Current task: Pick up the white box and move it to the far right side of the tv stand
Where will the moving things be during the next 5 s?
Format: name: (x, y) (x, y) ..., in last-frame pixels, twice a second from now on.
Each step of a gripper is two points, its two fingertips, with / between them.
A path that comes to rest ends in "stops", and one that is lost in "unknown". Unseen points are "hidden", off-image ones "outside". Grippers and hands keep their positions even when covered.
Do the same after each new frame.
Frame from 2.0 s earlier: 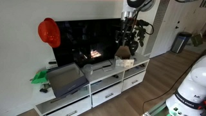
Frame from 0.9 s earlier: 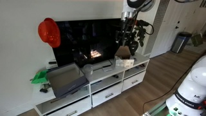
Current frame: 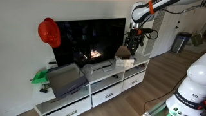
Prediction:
gripper: (137, 47)/(128, 48) (136, 47)/(128, 48) (136, 49)/(129, 51) (136, 50)/(128, 51) (138, 51)/(131, 52) (138, 53)/(131, 54) (137, 55)/(131, 55) (135, 56)/(128, 56) (134, 58)/(128, 58) (133, 59)/(128, 59) (132, 59)/(130, 59)

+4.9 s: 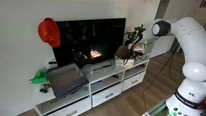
white cardboard box: (124, 59) (123, 59) (123, 59) (123, 59) (128, 57) (137, 56) (146, 57) (150, 58) (153, 58) (155, 55) (151, 53)
gripper: (132, 59)/(130, 59) (132, 59)/(131, 59) (131, 59)/(131, 59) (131, 59)/(131, 59) (136, 58)/(136, 58) (146, 57)/(146, 57) (157, 60)/(156, 59) (158, 60)/(158, 60) (162, 62)/(161, 62) (164, 59)/(164, 58) (158, 56)/(158, 56)

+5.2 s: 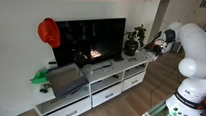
gripper: (156, 56)/(156, 56) (153, 56)/(153, 56) (152, 57)/(152, 57) (151, 57)/(151, 57) (151, 57)/(150, 56) (151, 56)/(148, 54) (152, 55)/(147, 52) (152, 54)/(147, 52) (152, 52)/(147, 50) (152, 52)/(146, 50) (149, 49)/(143, 49)

